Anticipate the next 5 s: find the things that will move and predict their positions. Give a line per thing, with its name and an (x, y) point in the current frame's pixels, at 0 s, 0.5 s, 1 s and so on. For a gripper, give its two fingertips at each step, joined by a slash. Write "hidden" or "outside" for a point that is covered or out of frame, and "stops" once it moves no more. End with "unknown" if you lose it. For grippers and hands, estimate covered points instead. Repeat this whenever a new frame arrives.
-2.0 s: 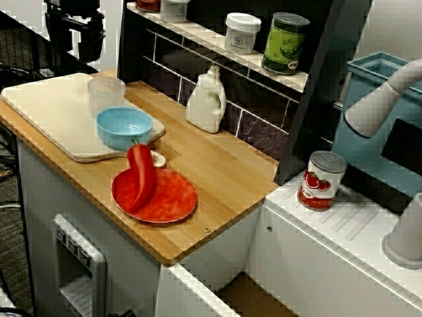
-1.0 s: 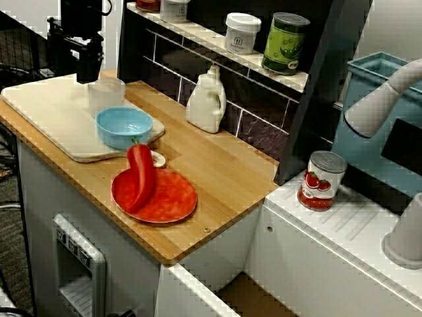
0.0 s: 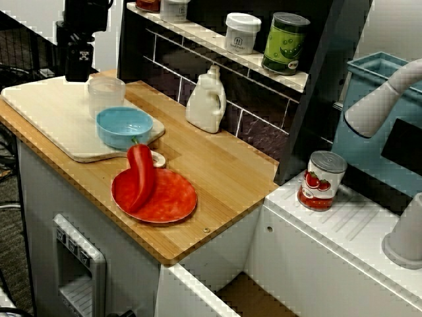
black robot gripper: (76, 81)/(69, 67) (78, 76)/(89, 63) (78, 70)/(100, 62) (79, 64)/(109, 62) (58, 64)/(94, 63) (43, 72)/(86, 73) (51, 89)/(96, 92) (67, 114)/(113, 117) (81, 135)/(127, 135) (92, 145)/(137, 143) (108, 148)/(152, 145)

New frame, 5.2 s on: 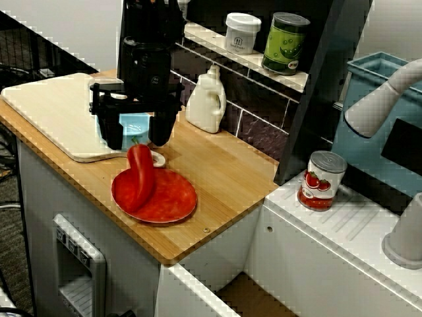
black robot gripper: (115, 148)/(158, 145) (123, 147)/(163, 142) (117, 148)/(158, 144) (101, 152)/(144, 149) (97, 147)/(142, 147) (99, 148)/(146, 149) (105, 156)/(151, 157) (119, 162)/(163, 163) (124, 162)/(167, 162) (121, 159)/(163, 159) (117, 169)/(160, 169)

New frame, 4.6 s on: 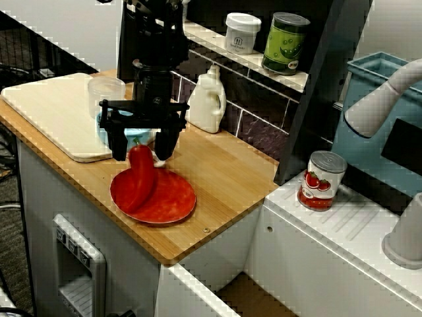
red chili pepper: (142, 175) (140, 175) (137, 173) (137, 169) (141, 160) (145, 144) (147, 129) (151, 106) (154, 87) (150, 89) (146, 92)
black robot gripper: (120, 159)/(162, 159) (116, 172)/(159, 172) (117, 181)/(155, 181) (122, 180)/(154, 181) (126, 172)/(157, 173) (130, 157)/(160, 159) (131, 143)/(162, 145) (136, 120)/(167, 122) (139, 99)/(169, 101) (135, 101)/(164, 103) (131, 102)/(160, 105)

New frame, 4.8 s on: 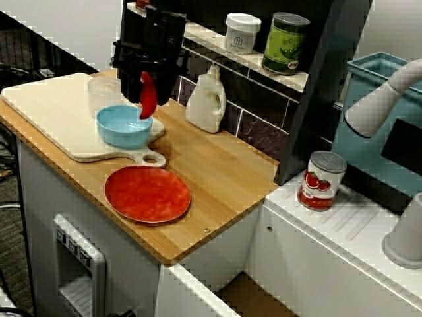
red chili pepper: (148, 90) (143, 93) (137, 98) (132, 105) (130, 108) (130, 110) stops
black robot gripper: (133, 102)/(162, 104) (128, 103)/(157, 106) (123, 107)/(151, 110) (118, 114)/(146, 116) (115, 116)/(145, 119) (112, 116)/(145, 120) (112, 114)/(146, 118) (114, 105)/(148, 111) (116, 97)/(150, 104) (120, 91)/(155, 98) (125, 87)/(161, 92)

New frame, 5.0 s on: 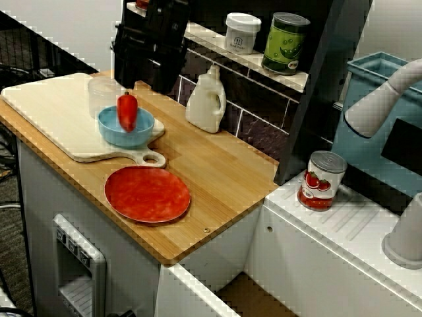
black robot gripper: (125, 87)/(161, 92) (123, 86)/(156, 87) (121, 84)/(152, 82) (119, 77)/(146, 75) (117, 65)/(138, 66) (118, 67)/(134, 67) (114, 65)/(130, 65) (110, 62)/(126, 62) (105, 59)/(122, 59) (95, 56)/(111, 56) (87, 56)/(103, 56)

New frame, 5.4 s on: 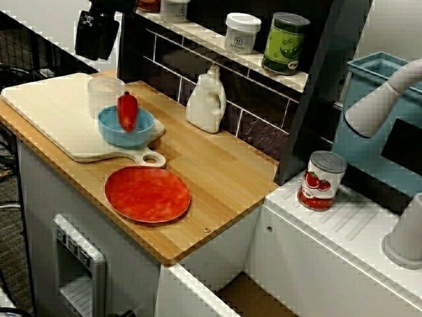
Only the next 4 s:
black robot gripper: (84, 57)/(102, 58) (81, 59)/(99, 60) (74, 58)/(94, 59) (70, 58)/(89, 58) (74, 59)/(87, 55) (74, 66)/(80, 59) (73, 67)/(71, 58) stops

